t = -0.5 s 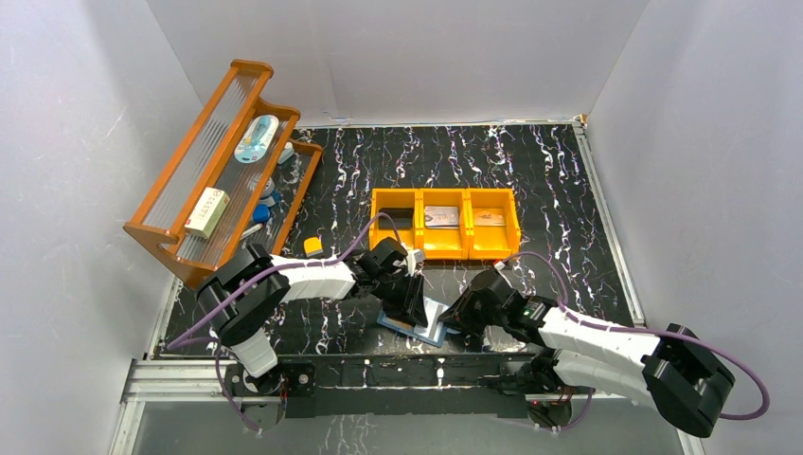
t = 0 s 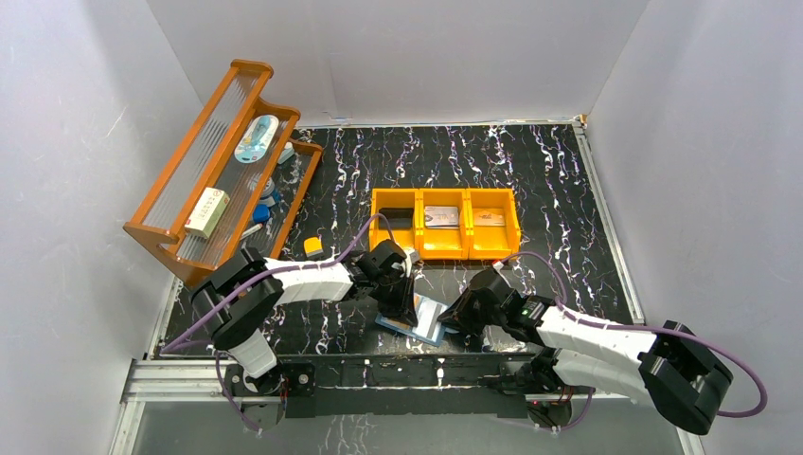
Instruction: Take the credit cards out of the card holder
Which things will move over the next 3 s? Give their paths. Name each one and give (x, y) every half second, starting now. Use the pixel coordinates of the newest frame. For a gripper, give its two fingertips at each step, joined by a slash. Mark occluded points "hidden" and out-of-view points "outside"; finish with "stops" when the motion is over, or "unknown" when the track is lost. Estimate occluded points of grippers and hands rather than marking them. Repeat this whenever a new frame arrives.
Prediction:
right gripper: (438, 318)/(447, 328) (435, 311)/(443, 320) (431, 304)/(439, 311) (430, 309)/(439, 317) stops

